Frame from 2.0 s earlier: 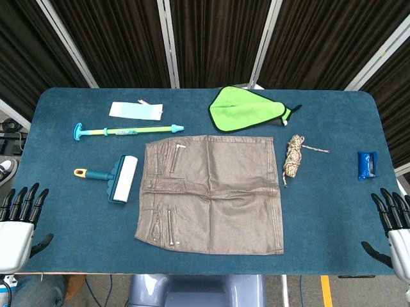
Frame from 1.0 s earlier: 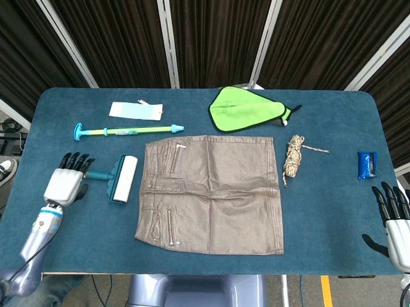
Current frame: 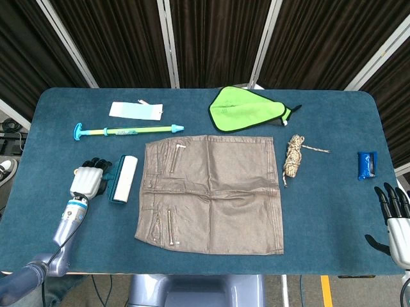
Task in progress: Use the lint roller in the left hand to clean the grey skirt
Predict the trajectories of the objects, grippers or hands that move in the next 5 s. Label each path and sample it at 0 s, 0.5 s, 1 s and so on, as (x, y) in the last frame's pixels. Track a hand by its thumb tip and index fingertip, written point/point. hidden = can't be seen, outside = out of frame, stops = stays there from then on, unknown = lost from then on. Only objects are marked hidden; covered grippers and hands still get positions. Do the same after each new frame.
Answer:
teal lint roller: (114, 178) (115, 176) (124, 173) (153, 176) (188, 190) (192, 192) (171, 180) (159, 174) (181, 186) (201, 203) (211, 209)
left robot hand: (104, 180)/(111, 164) (107, 178)/(112, 166) (115, 176)/(120, 164) (147, 179)/(153, 166) (186, 191)/(192, 180) (192, 193)/(196, 182) (169, 180)/(173, 170) (157, 174)/(161, 164) (179, 186)/(184, 176) (203, 203)/(207, 193) (213, 209)/(217, 199)
right robot hand: (365, 235)/(375, 187) (365, 235)/(375, 187) (365, 234)/(376, 186) (369, 232)/(381, 183) (373, 230)/(388, 182) (376, 229)/(391, 181) (375, 229)/(391, 181) (375, 229)/(391, 181) (377, 228)/(394, 180) (379, 229)/(396, 180) (379, 229)/(397, 180)

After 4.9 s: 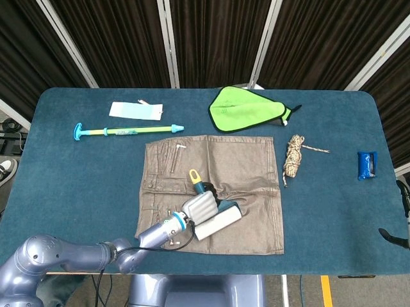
teal lint roller: (213, 210) (206, 205) (177, 184) (162, 180) (184, 194) (198, 206) (202, 209) (187, 197) (160, 183) (136, 178) (120, 179)
left robot hand: (215, 210)/(218, 200) (208, 204)/(212, 194) (178, 183)/(182, 173) (163, 179)/(167, 169) (186, 194)/(190, 185) (201, 206)/(205, 197) (206, 209)/(210, 200) (190, 197)/(194, 187) (162, 182)/(166, 172) (137, 177)/(140, 167) (121, 176)/(125, 163)
right robot hand: (379, 229)/(397, 180) (379, 229)/(397, 180) (377, 230)/(395, 182) (376, 231)/(393, 182) (377, 230)/(395, 182) (378, 230)/(396, 182) (379, 230)/(397, 182) (378, 231)/(396, 182) (377, 231)/(394, 183) (375, 232)/(391, 183) (373, 234)/(388, 185)

